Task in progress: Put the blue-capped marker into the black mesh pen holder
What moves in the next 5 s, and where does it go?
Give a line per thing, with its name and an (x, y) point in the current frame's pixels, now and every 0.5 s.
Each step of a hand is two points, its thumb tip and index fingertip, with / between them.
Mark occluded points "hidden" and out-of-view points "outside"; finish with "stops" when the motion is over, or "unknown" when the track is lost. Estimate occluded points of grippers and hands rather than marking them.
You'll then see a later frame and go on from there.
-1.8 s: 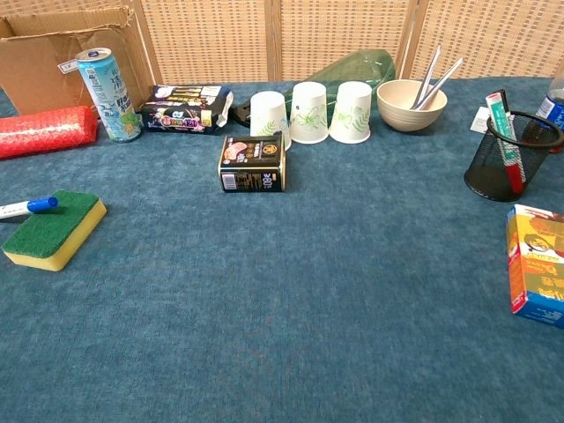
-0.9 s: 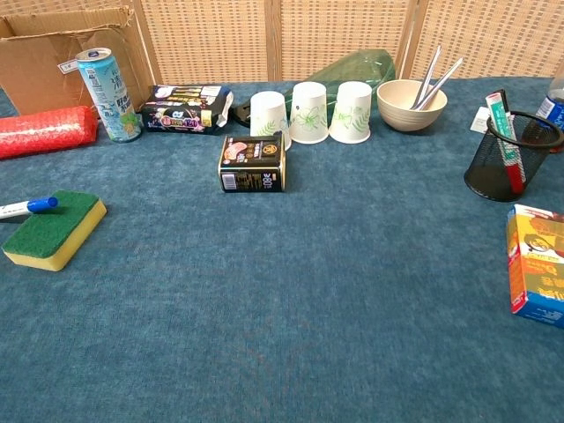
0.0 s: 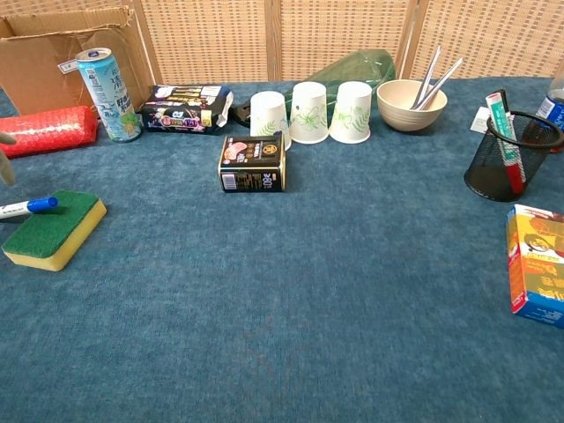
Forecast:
blue-capped marker: (16, 209) (16, 209) (16, 209) (16, 209) (12, 202) (6, 185) hidden hidden hidden hidden hidden
left robot hand: (0, 207)/(11, 183) (7, 217)/(18, 197) (14, 219)/(24, 199) (19, 219)/(23, 201) (15, 214)/(17, 194) (11, 210)/(12, 189) outside outside outside outside outside

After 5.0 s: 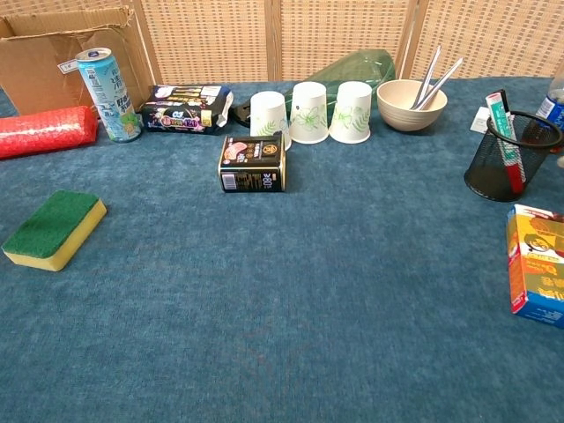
black mesh pen holder: (511, 157) (510, 156) (509, 149) (501, 142) (405, 166) (316, 197) (227, 227) (215, 253) (208, 273) stops
green marker with red cap: (506, 144) (506, 143) (504, 136) (495, 129) (397, 153) (302, 186) (206, 214) (198, 240) (191, 249) (189, 266) (189, 266)
black-capped marker: (513, 137) (513, 137) (511, 130) (501, 122) (397, 146) (300, 177) (207, 204) (201, 228) (202, 236) (192, 254) (192, 254)
right robot hand: (559, 162)/(561, 99) (524, 163)/(529, 104) (522, 156)/(526, 109) (515, 151)/(516, 111) (426, 182)/(414, 115) (338, 216)/(319, 145) (248, 250)/(234, 171) (232, 274)/(222, 204) (225, 297)/(217, 224) (249, 284)/(232, 165) (427, 153)/(414, 34)

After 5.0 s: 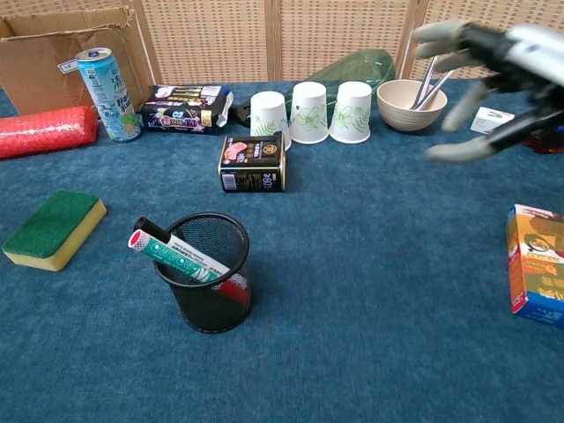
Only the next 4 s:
blue-capped marker: hidden hidden (0, 83) (99, 107) (196, 115) (234, 159) (236, 211) (228, 248) (227, 255)
left robot hand: outside outside (0, 132)/(4, 88) (106, 133)/(111, 104) (203, 145)/(208, 123) (241, 190)/(245, 169) (242, 237)/(247, 215) (229, 237)/(258, 196) (185, 165)/(224, 110)

